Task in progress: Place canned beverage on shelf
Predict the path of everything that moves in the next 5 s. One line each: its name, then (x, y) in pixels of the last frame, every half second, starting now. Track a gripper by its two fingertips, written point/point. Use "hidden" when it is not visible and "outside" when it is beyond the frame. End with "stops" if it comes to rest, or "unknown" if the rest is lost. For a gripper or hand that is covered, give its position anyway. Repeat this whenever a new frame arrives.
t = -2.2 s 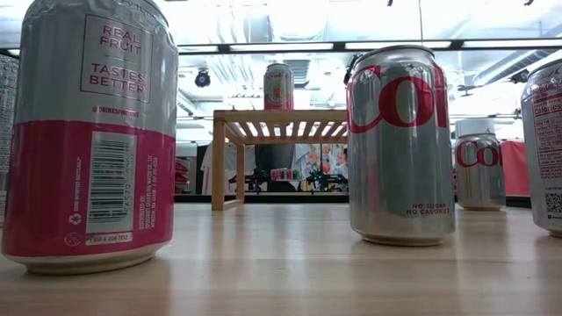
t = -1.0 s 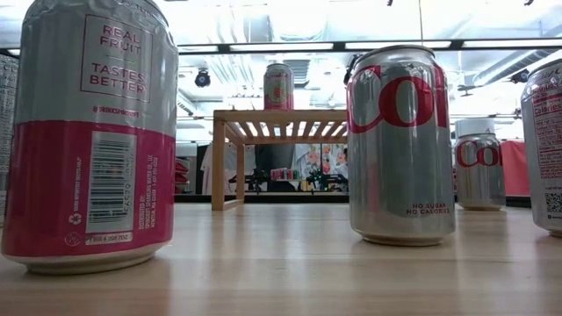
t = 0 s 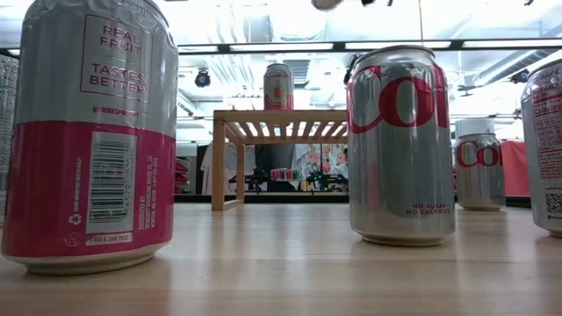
slim white Celsius can: (327, 0) (342, 42) (342, 56) (342, 70) (344, 73) (348, 72) stops
robot's right gripper: outside (325, 49)/(343, 57) (322, 79)/(341, 84) (326, 83)/(345, 87) (325, 87)/(346, 90) (325, 89)/(348, 92) (326, 84)/(349, 86) (329, 64)/(352, 67) (323, 23)/(346, 27) outside outside

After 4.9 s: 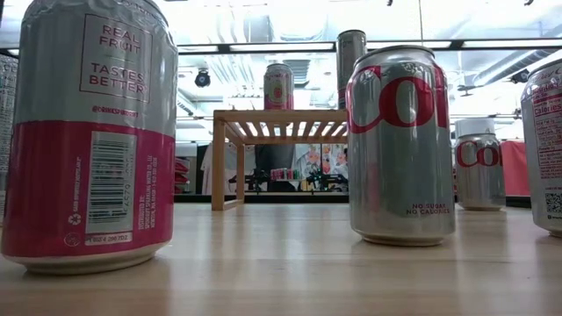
robot's left gripper: outside outside outside outside (347, 7)/(347, 7) (348, 12)/(348, 12) (345, 16)/(345, 16) (336, 17)/(336, 17) (334, 29)/(334, 29) stops
robot's right gripper: outside (390, 36)/(390, 36) (377, 57)/(377, 57) (378, 48)/(378, 48) (364, 67)/(364, 67) (365, 56)/(365, 56) (361, 46)/(361, 46) (370, 52)/(370, 52) (362, 61)/(362, 61) (356, 55)/(356, 55) (353, 49)/(353, 49)

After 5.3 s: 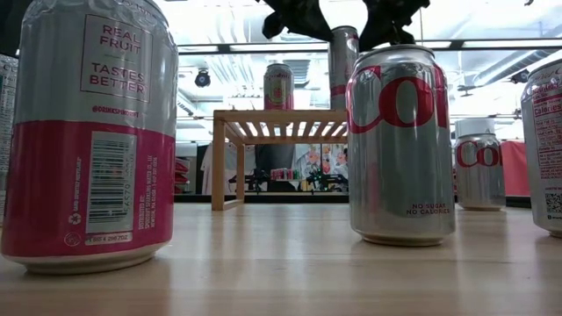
robot's left gripper: (332, 29)/(332, 29) (328, 34)/(328, 34) (323, 27)/(323, 27) (321, 7)/(321, 7) outside outside outside outside outside outside outside
robot's right gripper: (355, 48)/(355, 48) (360, 46)/(360, 46) (370, 53)/(370, 53) (379, 43)/(379, 43) (375, 29)/(375, 29) (354, 32)/(354, 32) (347, 38)/(347, 38) stops

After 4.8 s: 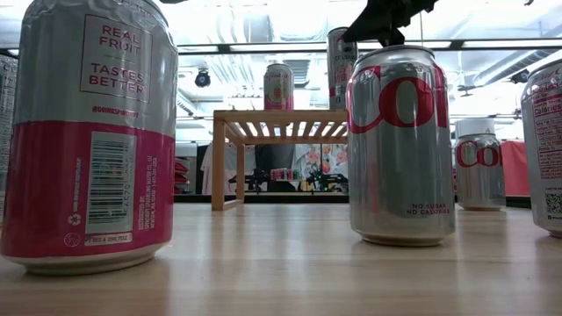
robot's right gripper: (344, 36)/(344, 36) (344, 36)/(344, 36) (344, 38)/(344, 38) (344, 39)/(344, 39) (344, 38)/(344, 38) (344, 39)/(344, 39) (344, 45)/(344, 45) (345, 45)/(345, 45) (344, 67)/(344, 67) (336, 73)/(336, 73) (332, 68)/(332, 68)

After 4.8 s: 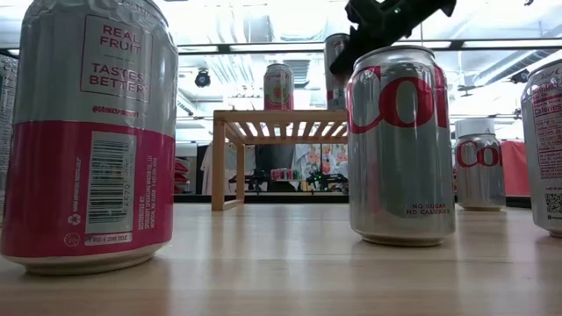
robot's right gripper: (331, 68)/(331, 68) (338, 70)/(338, 70) (331, 74)/(331, 74) (332, 76)/(332, 76) (336, 80)/(336, 80) (329, 88)/(329, 88) (329, 91)/(329, 91) (328, 81)/(328, 81) (332, 58)/(332, 58) (330, 67)/(330, 68) (335, 74)/(335, 74)

